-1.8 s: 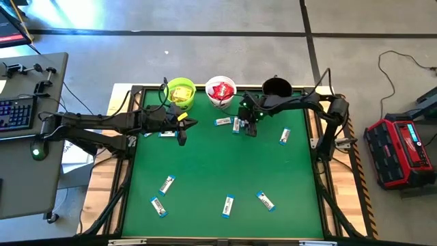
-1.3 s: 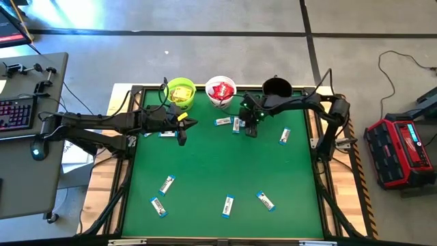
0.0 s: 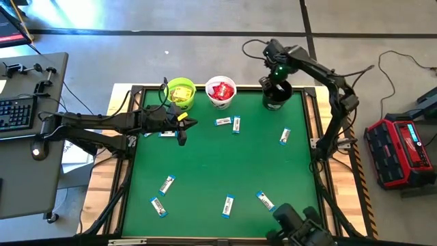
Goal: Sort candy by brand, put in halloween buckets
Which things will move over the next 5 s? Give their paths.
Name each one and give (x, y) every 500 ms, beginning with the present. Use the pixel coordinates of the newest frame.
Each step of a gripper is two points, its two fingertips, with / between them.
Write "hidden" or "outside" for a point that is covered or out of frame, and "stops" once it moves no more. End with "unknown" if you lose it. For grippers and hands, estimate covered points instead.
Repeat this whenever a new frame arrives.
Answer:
white and blue candy bar: (279, 87) (279, 92) (276, 93) (275, 94) (274, 94) hidden (272, 97) stops
robot's left gripper: (198, 122)/(198, 122) (198, 122)/(198, 122) (198, 122)/(198, 122) (198, 122)/(198, 122) (197, 122)/(197, 122) (188, 124)/(188, 124) (184, 138)/(184, 138) (200, 155)/(200, 155) stops
robot's right gripper: (273, 83)/(273, 83) (277, 91)/(277, 91) (276, 88)/(276, 88) (273, 89)/(278, 90) (272, 89)/(275, 89) (255, 90)/(255, 90) (240, 129)/(240, 129) (252, 152)/(252, 152) (261, 186)/(262, 185) (259, 196)/(265, 190) (257, 198)/(263, 192)

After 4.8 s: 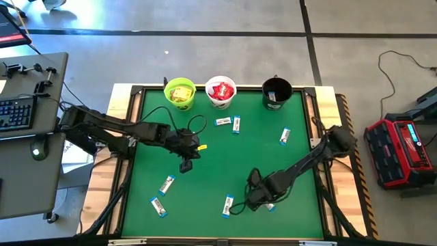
white and blue candy bar: (266, 201) (264, 201) (263, 201) (262, 186) (261, 159) (266, 123) (275, 90) (276, 91) (276, 97) stops
robot's left gripper: (200, 157)/(200, 157) (200, 157)/(200, 157) (200, 157)/(200, 157) (200, 157)/(200, 157) (199, 151)/(199, 151) (200, 142)/(200, 142) (200, 133)/(200, 133) (199, 130)/(199, 130) (198, 131)/(198, 131) (197, 134)/(197, 134) (190, 144)/(190, 144)
robot's right gripper: (256, 197)/(263, 192) (258, 198)/(263, 193) (258, 194)/(258, 194) (251, 191)/(251, 191) (249, 167)/(249, 167) (261, 111)/(261, 111) (275, 74)/(275, 74) (274, 82)/(274, 82) (273, 91)/(273, 91) (273, 95)/(275, 94) (269, 84)/(273, 82)

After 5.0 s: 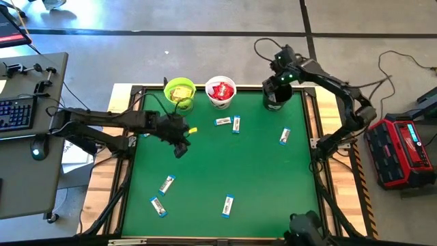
white and blue candy bar: (167, 184) (167, 184) (167, 184) (167, 184) (167, 184) (174, 189) (173, 183) (173, 189) (172, 193) stops
robot's left gripper: (190, 144)/(190, 144) (176, 166)/(176, 166) (169, 173)/(175, 177) (168, 175)/(176, 178) (169, 177)/(174, 179) (174, 178)/(174, 178) (178, 174)/(178, 174) (175, 179)/(177, 183) (167, 185)/(174, 189) (169, 185)/(177, 186) (168, 179)/(177, 180)
robot's right gripper: (269, 84)/(273, 82) (256, 89)/(256, 89) (250, 93)/(250, 93) (250, 93)/(250, 93) (249, 92)/(249, 92) (249, 92)/(249, 92) (249, 92)/(249, 92) (247, 95)/(247, 95) stops

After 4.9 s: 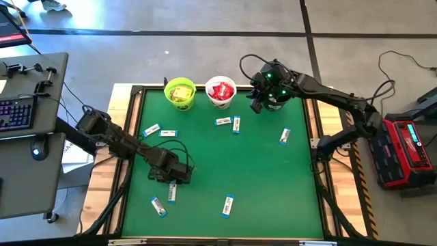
white and blue candy bar: (172, 193) (172, 192) (174, 184) (179, 171) (183, 158) (185, 162) (188, 166) (188, 168) (188, 167) (195, 157) (199, 151)
robot's left gripper: (168, 180)/(177, 181) (170, 180)/(175, 181) (174, 180)/(175, 181) (182, 171)/(182, 171) (183, 159)/(183, 159) (180, 160)/(180, 160) (179, 160)/(181, 164) (180, 159)/(183, 163) (184, 160)/(185, 162) (187, 158)/(187, 158) (189, 153)/(189, 153)
robot's right gripper: (246, 97)/(246, 97) (246, 96)/(246, 96) (246, 96)/(246, 96) (245, 99)/(245, 99) (225, 133)/(225, 133) (208, 164)/(209, 158) (208, 163)/(209, 156) (207, 162)/(209, 156) (207, 162)/(209, 156) (208, 162)/(210, 157) (205, 159)/(209, 151)

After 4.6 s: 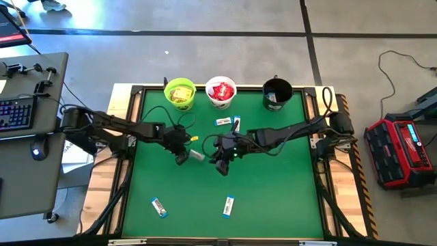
white and blue candy bar: (196, 155) (199, 149) (202, 145) (203, 144) (204, 143) (207, 141) hidden hidden hidden (275, 98) hidden
robot's left gripper: (188, 156)/(188, 156) (190, 152)/(190, 152) (194, 148)/(194, 148) (196, 146)/(196, 146) (198, 145)/(198, 145) (200, 139)/(201, 141) (198, 131)/(199, 135) (193, 131)/(195, 134) (191, 133)/(193, 136) (178, 131)/(179, 135) (175, 130)/(177, 138)
robot's right gripper: (210, 162)/(211, 158) (205, 156)/(208, 147) (205, 150)/(206, 142) (202, 147)/(203, 140) (204, 145)/(204, 145) (208, 139)/(208, 138) (257, 89)/(257, 89) (274, 89)/(274, 89) (273, 95)/(274, 94) (271, 85)/(278, 81) (264, 89)/(270, 84)

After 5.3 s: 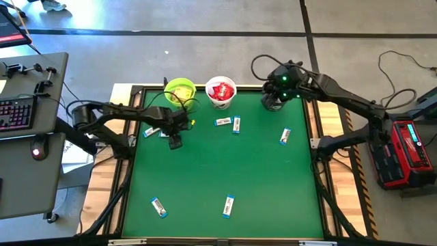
white and blue candy bar: (168, 133) (168, 133) (170, 134) (182, 131) (201, 110) (207, 103) (209, 102) (211, 101) (212, 98) hidden hidden
robot's left gripper: (176, 131)/(178, 139) (176, 132)/(178, 139) (179, 133)/(179, 134) (191, 128)/(191, 128) (204, 98)/(204, 98) (205, 91)/(205, 91) (208, 93)/(208, 93) (210, 94)/(210, 94) (207, 88)/(207, 91) (209, 95)/(211, 100) (209, 98)/(211, 103)
robot's right gripper: (262, 92)/(268, 87) (262, 93)/(268, 88) (259, 98)/(264, 92) (242, 109)/(246, 103) (216, 117)/(224, 110) (208, 109)/(218, 101) (207, 104)/(215, 97) (210, 101)/(211, 100) (216, 95)/(216, 94) (267, 83)/(268, 82) (277, 84)/(278, 84)

